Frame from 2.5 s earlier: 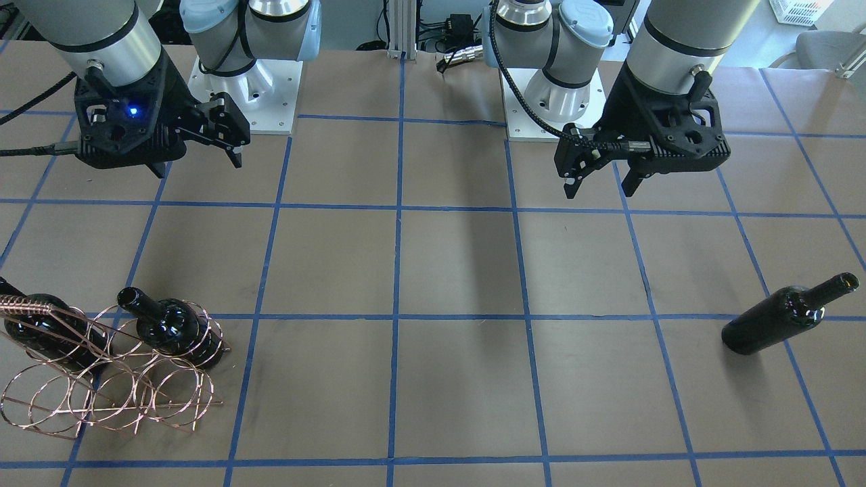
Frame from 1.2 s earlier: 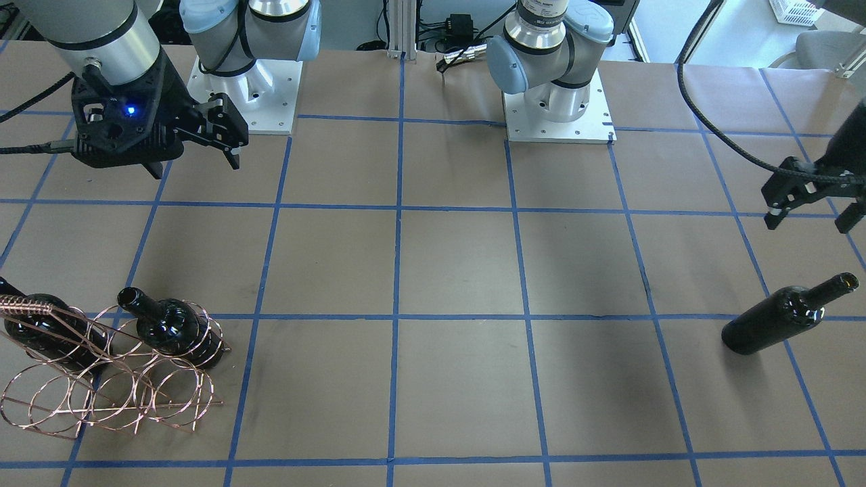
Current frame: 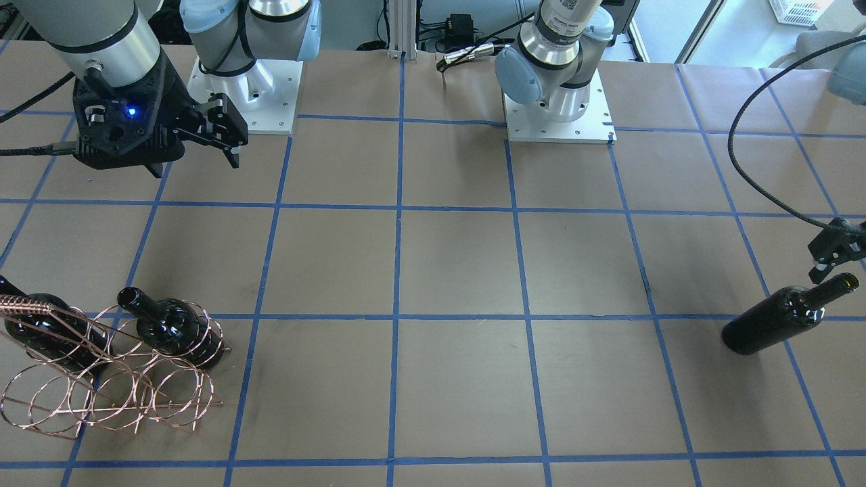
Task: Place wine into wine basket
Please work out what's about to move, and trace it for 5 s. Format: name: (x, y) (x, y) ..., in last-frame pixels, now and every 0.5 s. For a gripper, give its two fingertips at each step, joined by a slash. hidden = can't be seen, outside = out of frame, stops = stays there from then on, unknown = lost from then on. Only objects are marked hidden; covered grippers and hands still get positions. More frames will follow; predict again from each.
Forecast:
dark wine bottle: (781, 317) (781, 317) (780, 316) (773, 305) (765, 295) (736, 275) (652, 235) (561, 204) (508, 192) (498, 196) (492, 196)
robot's left gripper: outside/(814, 283) outside/(809, 290) (858, 300)/(811, 292) (841, 299)/(816, 295) (828, 289)/(808, 285) (788, 256)/(767, 254) (676, 208)/(656, 209) (564, 177)/(545, 180) (529, 168)/(511, 173) (524, 176)/(506, 182) (512, 175)/(495, 181)

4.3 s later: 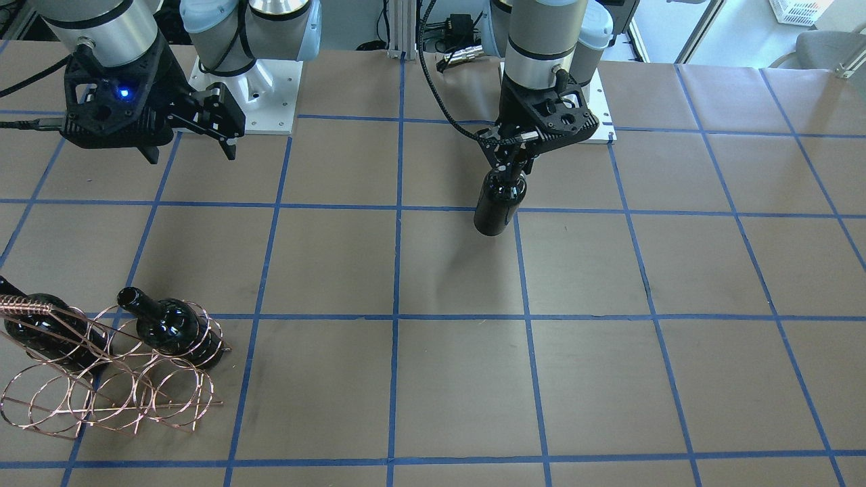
robot's left gripper: (524, 172)/(506, 177) (518, 176)/(501, 182) (508, 173)/(490, 179) (503, 172)/(486, 178) (504, 172)/(487, 178) (506, 173)/(489, 179) (508, 174)/(491, 181) (516, 170)/(483, 182) (526, 172)/(487, 185) (620, 173)/(562, 185) (730, 151)/(667, 156)

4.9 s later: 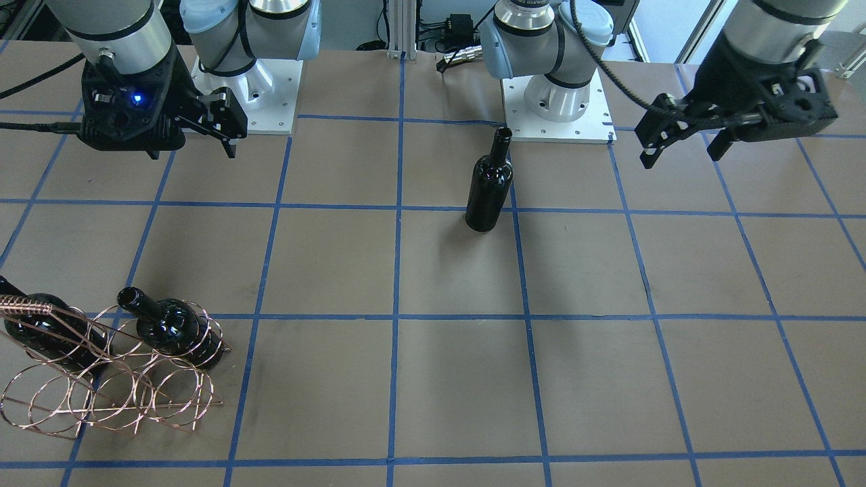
dark wine bottle: (489, 188) (489, 188) (489, 188) (489, 188) (489, 188) (489, 188) (489, 188) (489, 188) (489, 188) (489, 188) (470, 189)
robot's left gripper: (708, 157)/(646, 165) (793, 142)/(729, 138) (810, 130)/(745, 122) (807, 139)/(746, 130) (805, 141)/(744, 133) (803, 142)/(743, 133) (802, 142)/(742, 133) (798, 143)/(738, 134) (796, 143)/(736, 134) (795, 143)/(736, 134) (789, 143)/(729, 135)
robot's right gripper: (232, 154)/(162, 154) (303, 148)/(234, 151) (423, 135)/(360, 134) (502, 130)/(443, 133) (521, 130)/(467, 133) (524, 136)/(472, 138) (523, 146)/(478, 148) (520, 149)/(482, 150) (511, 151)/(490, 152) (509, 151)/(492, 151) (496, 149)/(477, 151)

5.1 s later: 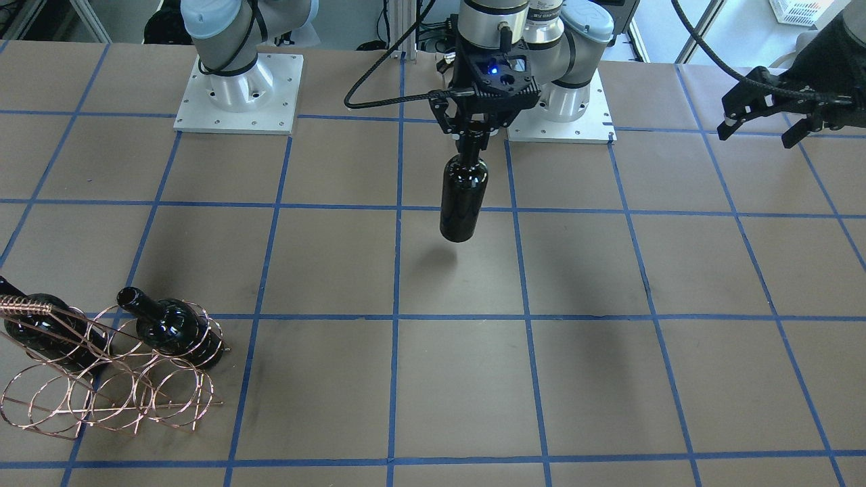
dark wine bottle: (464, 189) (354, 179) (243, 169) (147, 173) (66, 190) (45, 237) (45, 273) (59, 289) (70, 297) (80, 303) (87, 308)
robot's left gripper: (783, 143)/(723, 136) (725, 146)/(661, 145) (676, 170)/(610, 171) (635, 185)/(569, 182) (632, 185)/(566, 182) (629, 182)/(562, 180) (627, 179)/(561, 176) stops
robot's right gripper: (482, 148)/(462, 150) (378, 149)/(355, 152) (240, 113)/(212, 117) (129, 99)/(97, 105) (38, 122)/(4, 130) (13, 181)/outside (10, 226)/outside (26, 238)/outside (42, 249)/(10, 256) (48, 259)/(17, 265) (56, 268)/(26, 275)

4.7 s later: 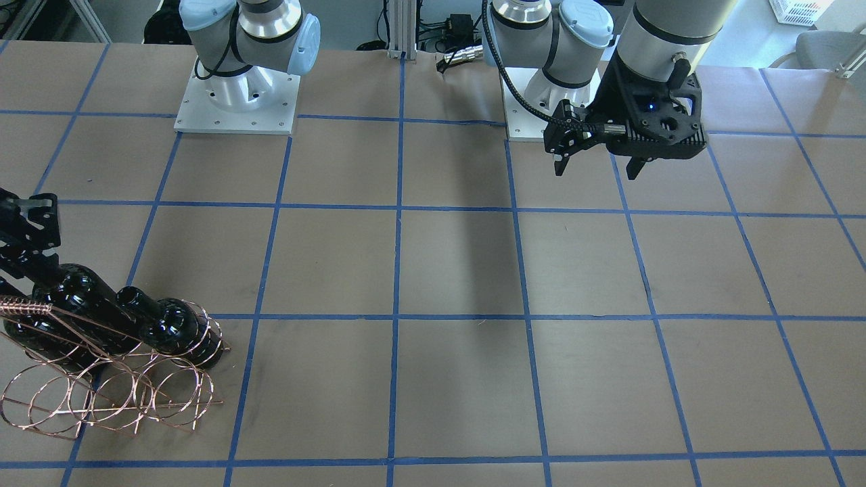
dark wine bottle: (84, 306) (90, 310) (96, 314) (100, 318) (103, 321) stops
robot's left gripper: (626, 175)/(560, 172) (626, 174)/(561, 171) (631, 174)/(565, 172) (632, 172)/(567, 170) (628, 170)/(563, 168) (623, 160)/(559, 159) (616, 154)/(553, 155) stops
robot's right gripper: (52, 263)/(21, 269) (60, 273)/(31, 280) (69, 282)/(41, 289) (76, 287)/(49, 294) (86, 289)/(60, 296) (93, 285)/(59, 294) (89, 234)/(7, 247) (143, 191)/(61, 192) (239, 186)/(163, 192) (231, 193)/(158, 190) (228, 186)/(156, 181)

